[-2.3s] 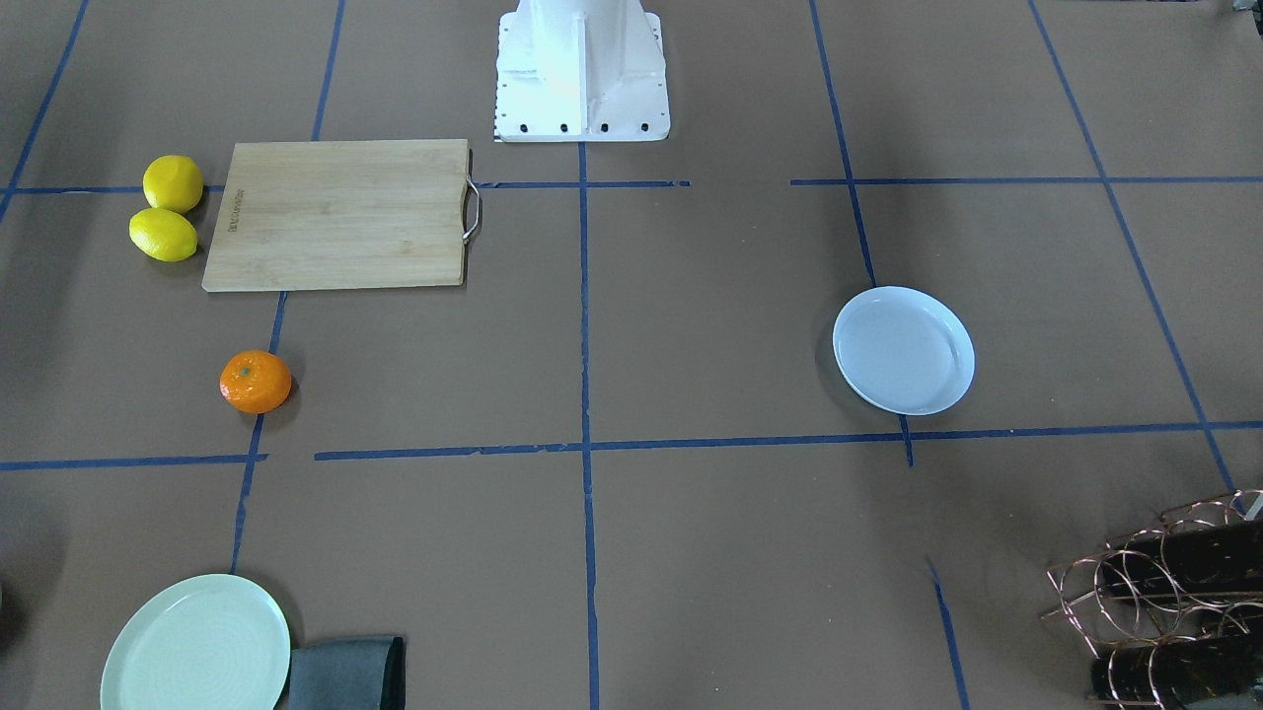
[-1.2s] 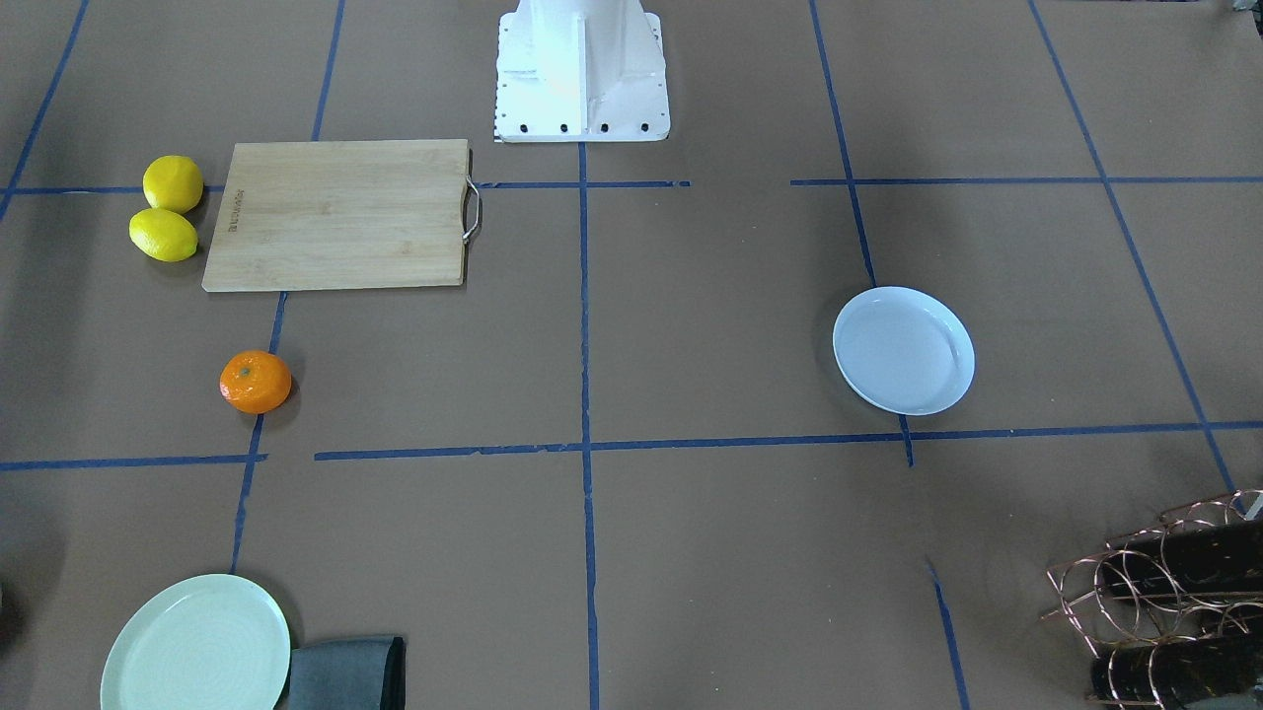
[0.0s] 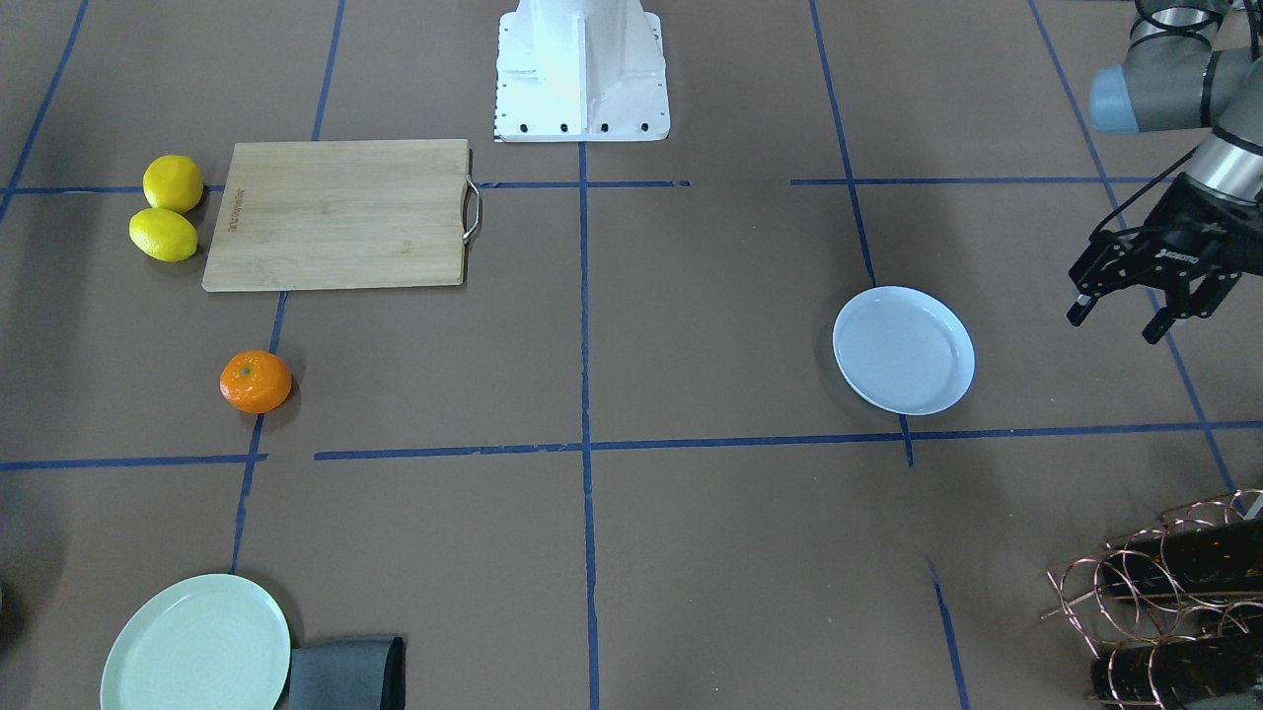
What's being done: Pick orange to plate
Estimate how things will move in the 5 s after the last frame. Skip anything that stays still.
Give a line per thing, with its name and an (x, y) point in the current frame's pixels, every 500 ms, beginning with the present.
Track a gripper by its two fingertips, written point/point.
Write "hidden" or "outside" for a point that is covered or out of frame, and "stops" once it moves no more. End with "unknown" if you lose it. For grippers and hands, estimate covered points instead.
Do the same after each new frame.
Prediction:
pale blue plate: (904, 349) (904, 349) (904, 349) (888, 346) (858, 341) (750, 365) (638, 384) (582, 379) stops
robot's left gripper: (1150, 338)/(1078, 320) (1042, 355)/(993, 349) (999, 357)/(956, 351) (972, 356)/(952, 353) (944, 346)/(942, 346) (840, 375)/(838, 375) (684, 384)/(683, 384) (656, 382)/(654, 382) (670, 383)/(640, 377) (798, 378)/(729, 357) (1151, 380)/(1061, 349)

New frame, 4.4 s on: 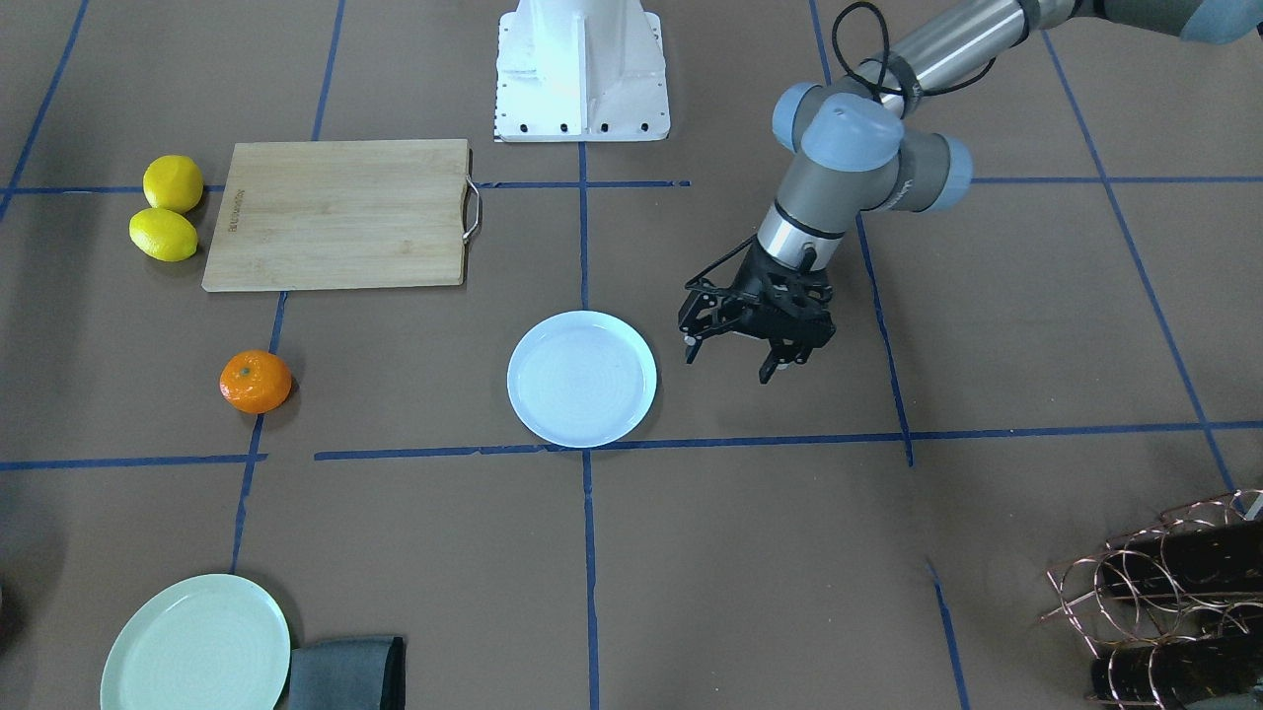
orange: (257, 381) (257, 381) (257, 381) (257, 381) (257, 381) (257, 381) (260, 381) (262, 382) (299, 383) (403, 381) (481, 375)
robot's left gripper: (756, 379)/(690, 361) (1064, 388)/(979, 358) outside/(1250, 285) outside stops
robot's right gripper: outside outside outside outside (93, 336)/(1, 362) (255, 363)/(175, 382) (289, 374)/(213, 391) (293, 379)/(218, 394) (318, 388)/(258, 401) (456, 380)/(395, 390) (593, 376)/(535, 378)

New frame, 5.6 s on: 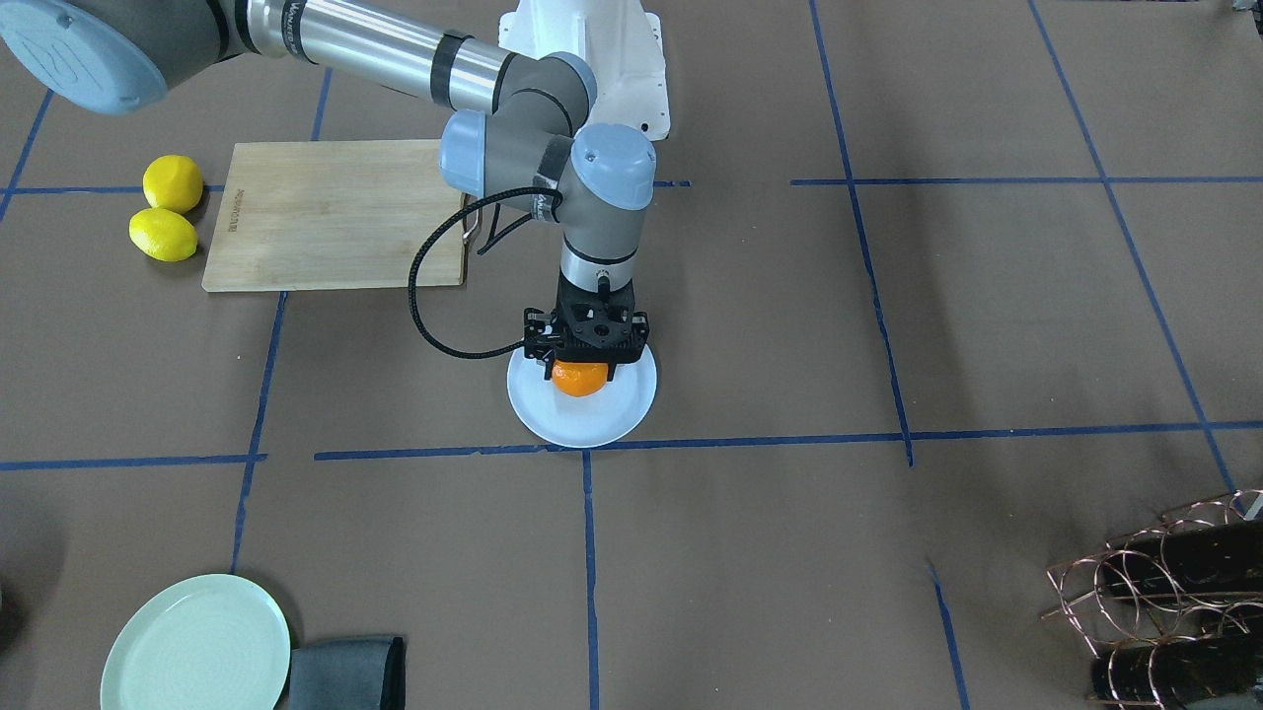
robot's right gripper: (606, 376)/(551, 375) (609, 374)/(552, 374) (600, 392)/(525, 393) (403, 427)/(307, 448) outside outside outside outside stops

